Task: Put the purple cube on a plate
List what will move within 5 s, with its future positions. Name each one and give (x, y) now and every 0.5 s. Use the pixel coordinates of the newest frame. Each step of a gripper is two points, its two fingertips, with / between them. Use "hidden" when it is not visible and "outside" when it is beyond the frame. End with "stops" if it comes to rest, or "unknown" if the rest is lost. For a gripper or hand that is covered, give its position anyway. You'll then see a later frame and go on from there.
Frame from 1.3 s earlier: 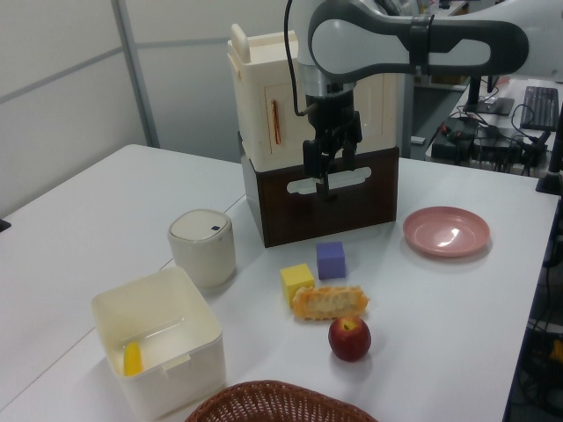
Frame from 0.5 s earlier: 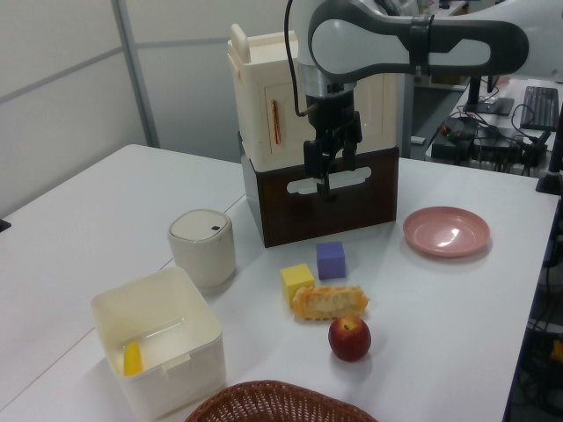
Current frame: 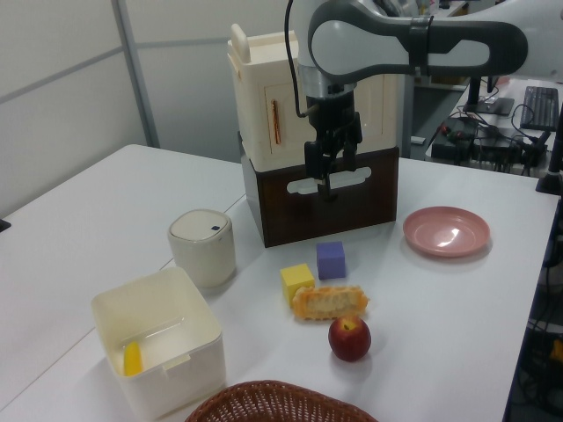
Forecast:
purple cube: (331, 260) (331, 260) (331, 260) (331, 260) (331, 260) (331, 260) (331, 260) (331, 260) (345, 242) (378, 230) (422, 221)
gripper: (349, 171)/(326, 194) (349, 171)/(329, 194) (350, 170)/(333, 192) (355, 166)/(337, 188) (350, 183)/(337, 206) (346, 222)/(339, 246) (344, 237)/(337, 262) (338, 248)/(331, 269) (339, 245)/(333, 260) (380, 222)/(375, 237) (435, 219)/(432, 232)

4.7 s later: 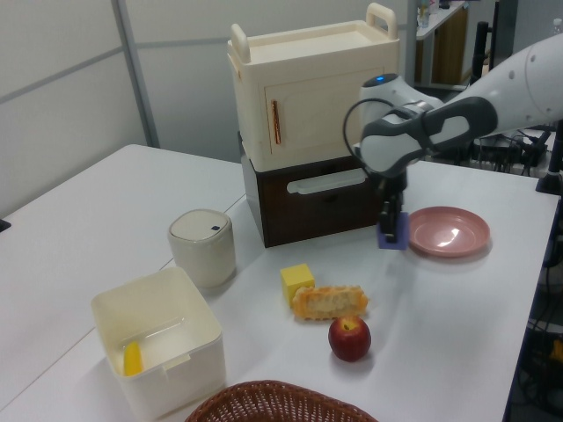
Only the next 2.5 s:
purple cube: (393, 230) (439, 216) (446, 229) stops
gripper: (399, 227)/(394, 241) (445, 211)/(442, 225) (449, 216)/(446, 236) (446, 187)/(441, 208) (387, 209)/(375, 230) (355, 203)/(335, 228)

